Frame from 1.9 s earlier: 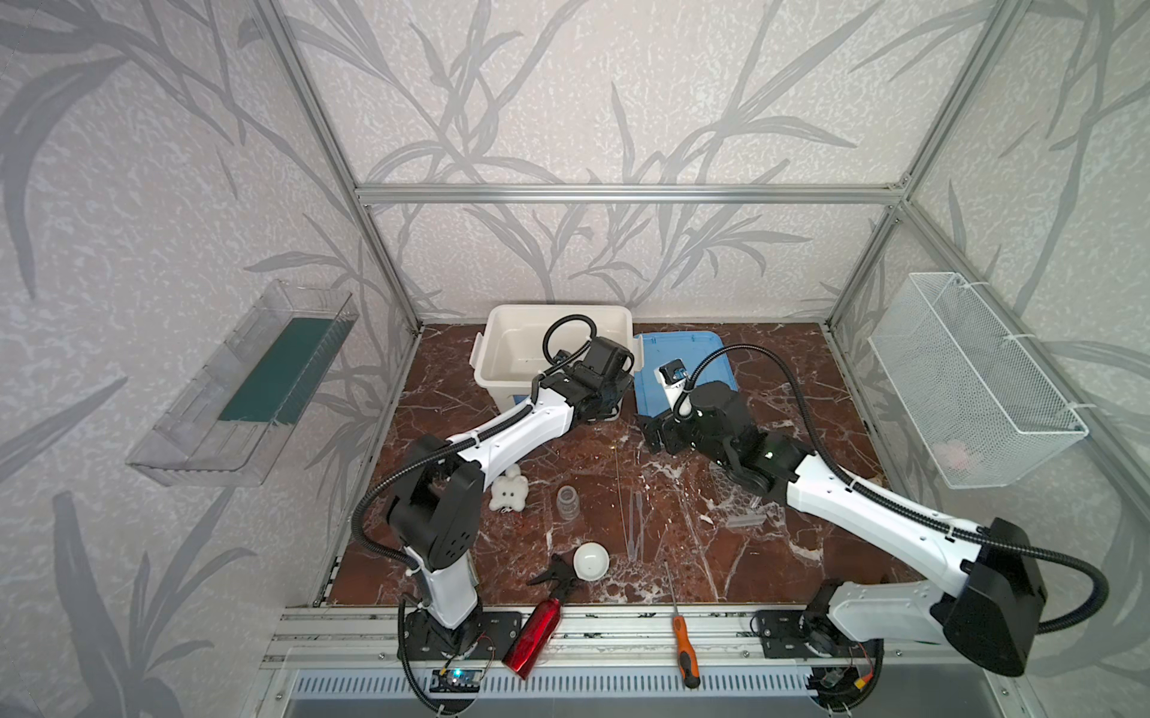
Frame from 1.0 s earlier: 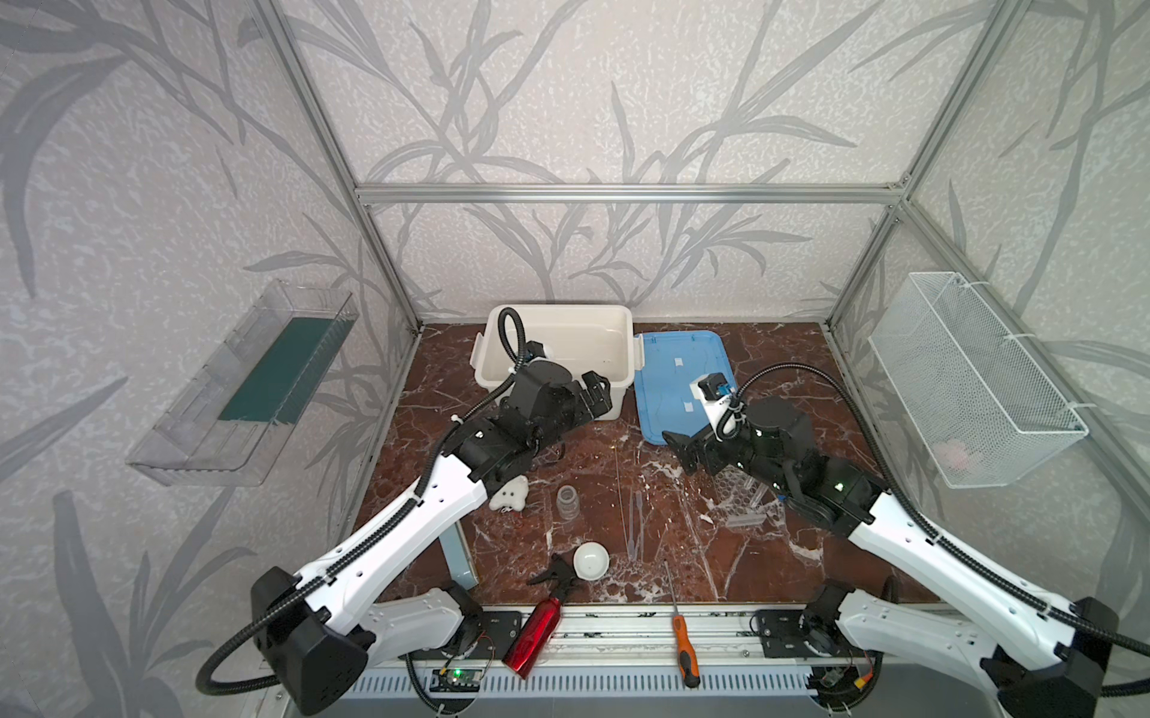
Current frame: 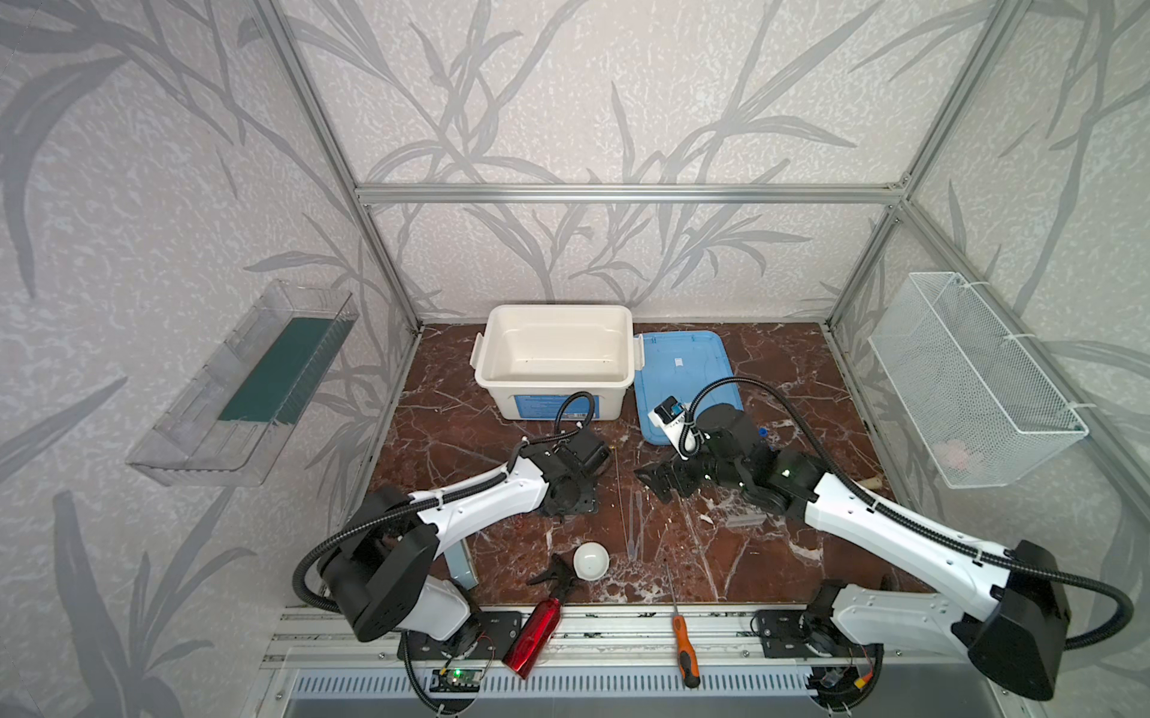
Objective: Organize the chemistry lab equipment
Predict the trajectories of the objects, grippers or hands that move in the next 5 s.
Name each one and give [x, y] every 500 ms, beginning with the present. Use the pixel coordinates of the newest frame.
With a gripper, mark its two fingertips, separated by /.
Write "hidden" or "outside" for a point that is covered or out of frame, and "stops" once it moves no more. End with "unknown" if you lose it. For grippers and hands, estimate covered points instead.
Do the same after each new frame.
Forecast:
robot's left gripper: [558, 503]/[590, 501] [564, 504]/[584, 503] [563, 444]/[584, 442] [532, 354]/[552, 350] [542, 335]/[560, 332] [549, 357]/[565, 354] [552, 374]/[568, 370] [546, 376]/[574, 370] [530, 336]/[570, 327] [554, 354]/[603, 357] [568, 472]/[611, 485]
robot's right gripper: [636, 474]/[666, 442] [635, 471]/[666, 441] [618, 464]/[644, 433] [585, 393]/[618, 367] [580, 362]/[616, 347] [582, 361]/[618, 352] [582, 362]/[618, 355] [586, 365]/[621, 358] [605, 345]/[642, 333] [651, 393]/[686, 370] [662, 480]/[687, 450]

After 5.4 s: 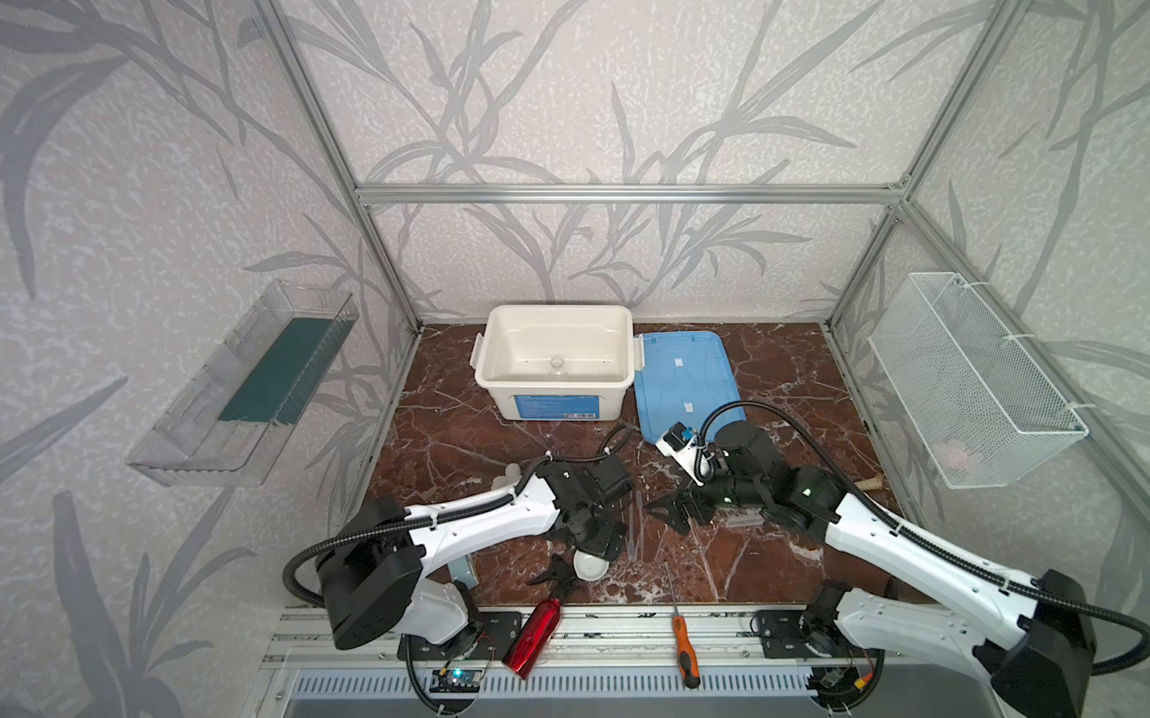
robot's left gripper: [572, 536]/[616, 550] [579, 553]/[620, 565] [581, 559]/[620, 571] [580, 557]/[614, 568] [583, 550]/[613, 559] [578, 489]/[609, 492] [546, 363]/[578, 360] [515, 350]/[543, 348] [517, 375]/[543, 373] stops
robot's right gripper: [647, 508]/[669, 473] [650, 503]/[676, 469] [661, 491]/[691, 458] [663, 489]/[694, 457] [661, 489]/[692, 458] [653, 475]/[685, 446] [607, 394]/[641, 363] [564, 370]/[600, 346] [560, 382]/[595, 360] [560, 387]/[594, 365] [549, 376]/[583, 358]

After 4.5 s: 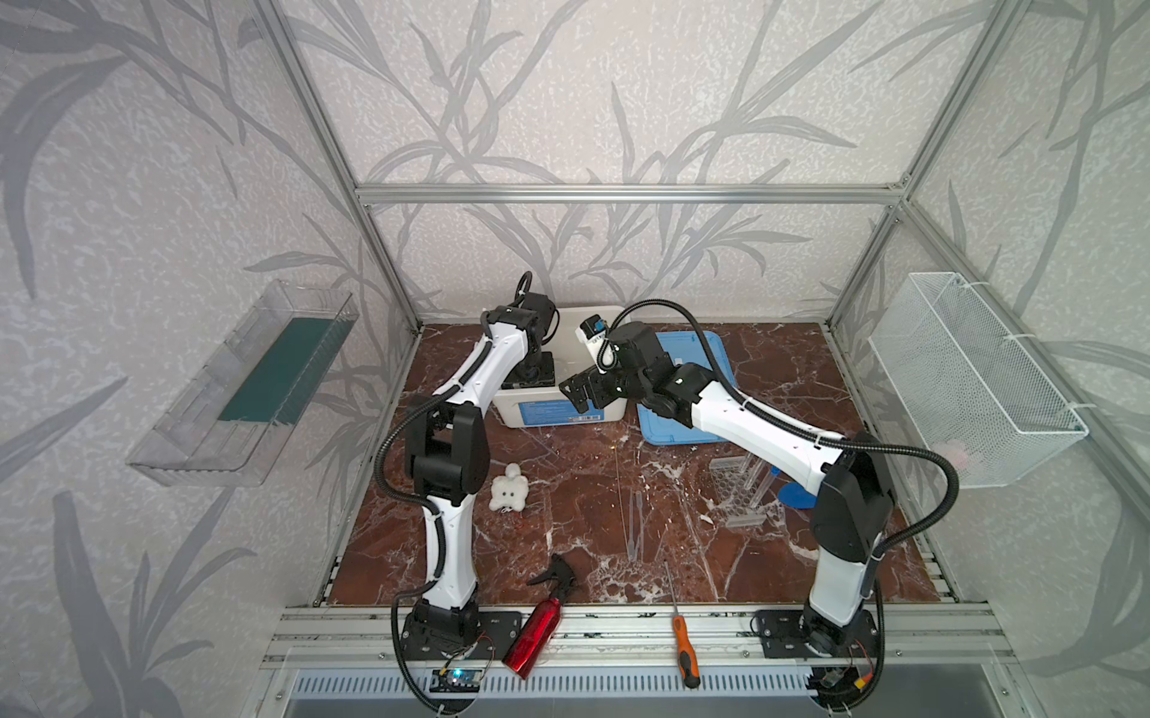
thin rod: [620, 492] [620, 492] [620, 492] [620, 492] [620, 492] [620, 492] [620, 492] [620, 492] [620, 494] [617, 504] [610, 513]
robot's left gripper: [518, 387]/[544, 385] [523, 380]/[549, 378] [522, 396]/[547, 394] [523, 402]/[547, 399] [513, 392]/[552, 388] [514, 352]/[559, 345] [576, 417]/[614, 420] [603, 478]/[625, 478] [613, 487]/[626, 486] [612, 488]/[614, 489] [613, 495]/[613, 495]
robot's right gripper: [560, 387]/[594, 365] [549, 376]/[583, 358] [556, 379]/[589, 363] [569, 380]/[602, 367] [579, 368]/[612, 352] [624, 363]/[659, 340] [676, 417]/[711, 396] [671, 447]/[704, 428] stops

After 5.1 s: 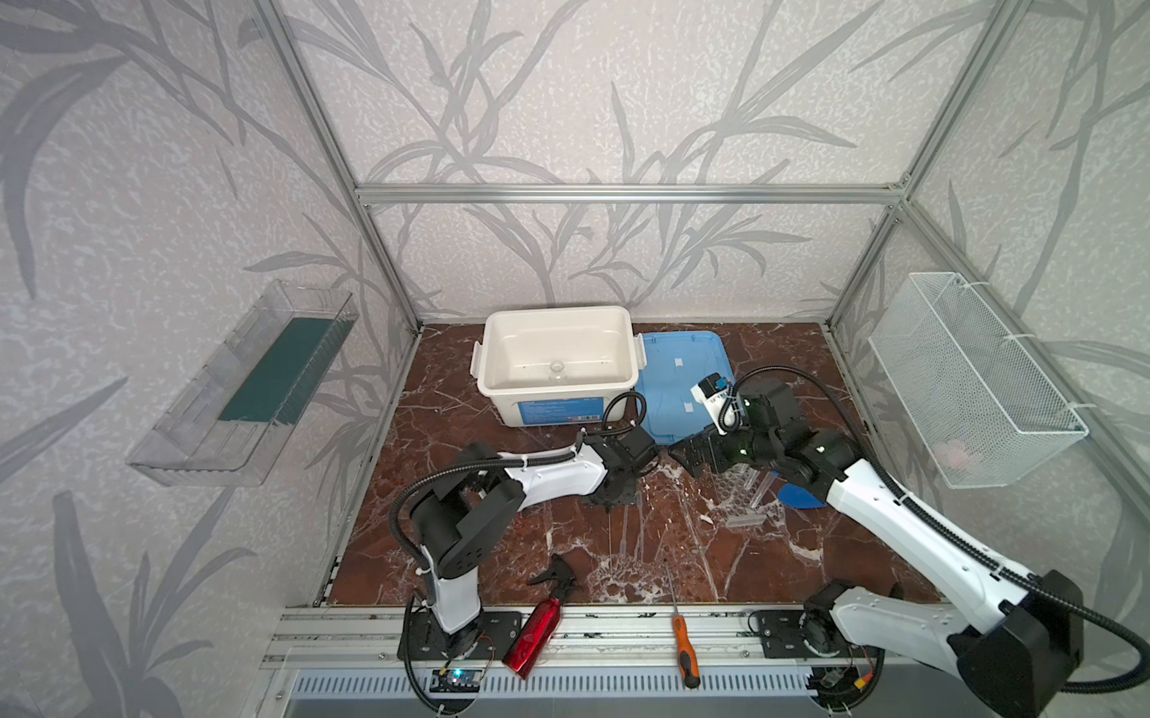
thin rod: [609, 515] [604, 515] [566, 451] hidden hidden hidden hidden hidden hidden hidden hidden
robot's left gripper: [613, 495]/[613, 495] [611, 482]/[611, 482] [586, 399]/[586, 399] [572, 338]/[572, 338] [577, 361]/[577, 361] [579, 379]/[579, 379] [581, 391]/[581, 391] [581, 396]/[581, 398] [581, 379]/[583, 395] [579, 309]/[600, 348] [597, 347]/[639, 358]
robot's right gripper: [669, 450]/[702, 432] [669, 445]/[702, 427] [663, 398]/[692, 382] [643, 363]/[672, 347] [635, 350]/[664, 336] [623, 356]/[651, 338] [613, 362]/[641, 346] [612, 361]/[640, 344] [616, 358]/[645, 341] [646, 352]/[679, 331] [682, 415]/[715, 389]

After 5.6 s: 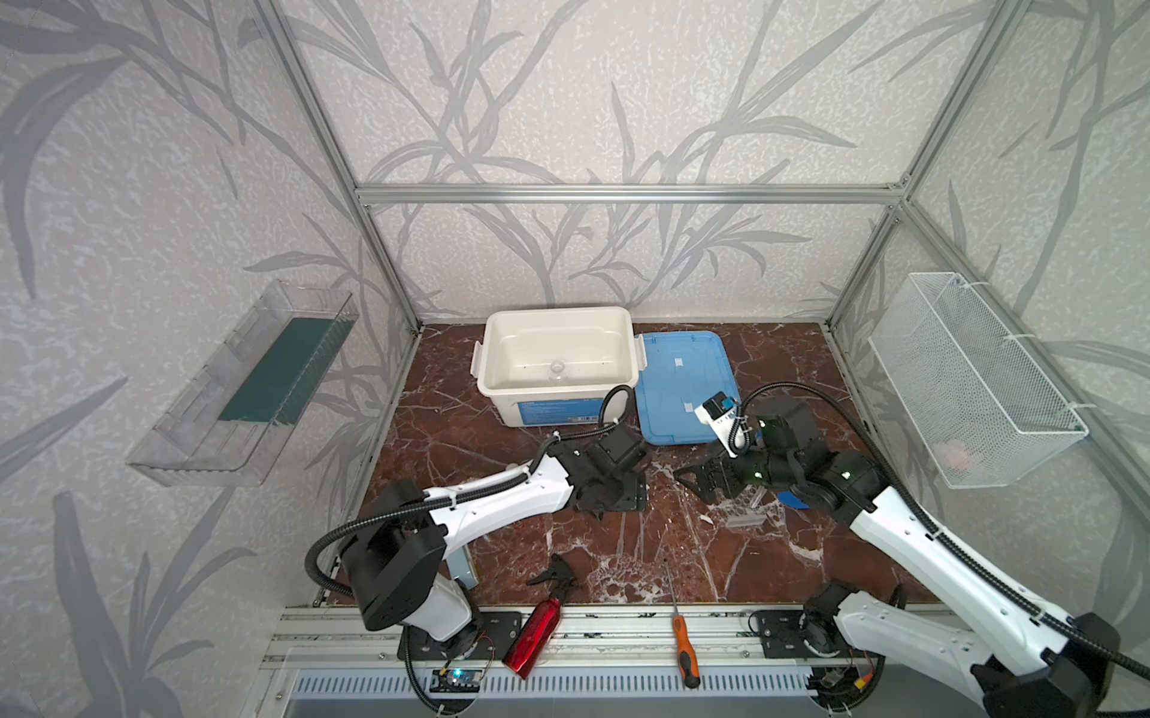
robot's left gripper: [608, 498]/[643, 498] [613, 531]/[628, 530] [620, 532]/[629, 532] [622, 533]/[622, 533] [628, 489]/[629, 489] [606, 388]/[606, 388] [598, 341]/[598, 341] [603, 352]/[603, 352] [608, 370]/[608, 370] [609, 379]/[611, 378] [606, 384]/[612, 383]
robot's right gripper: [675, 475]/[703, 450] [668, 487]/[697, 462] [669, 486]/[699, 462] [672, 487]/[703, 463] [670, 472]/[700, 448] [639, 402]/[669, 380] [617, 353]/[648, 341] [617, 352]/[649, 344] [617, 357]/[649, 350] stops

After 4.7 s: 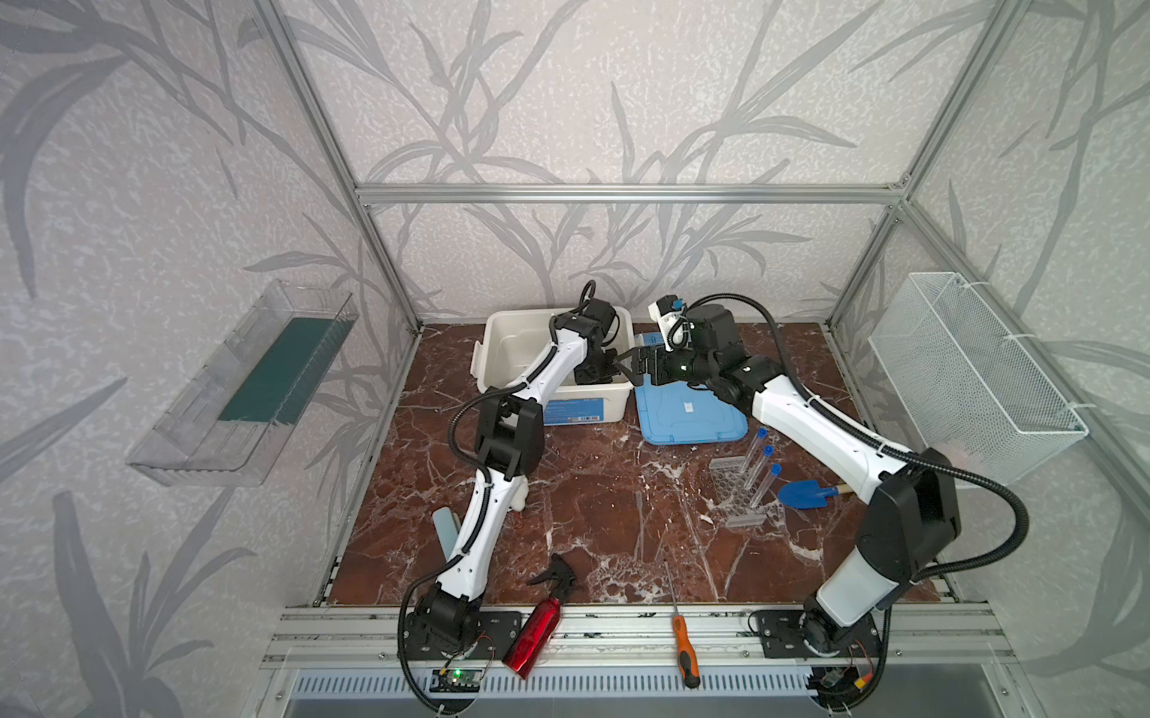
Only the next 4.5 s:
robot's left gripper: [608, 383]/[611, 382] [604, 385]/[613, 382] [589, 354]/[616, 348] [591, 355]/[632, 349] [613, 475]/[642, 473] [634, 503]/[651, 500] [635, 502]/[647, 500] [637, 500]/[639, 500] [641, 454]/[642, 454] [605, 352]/[607, 352]
robot's right gripper: [616, 360]/[649, 353] [617, 362]/[650, 355] [627, 362]/[660, 353] [671, 407]/[703, 384] [686, 476]/[718, 457] [683, 477]/[715, 462] [682, 478]/[714, 462] [682, 478]/[714, 462] [679, 459]/[710, 443] [657, 379]/[689, 369]

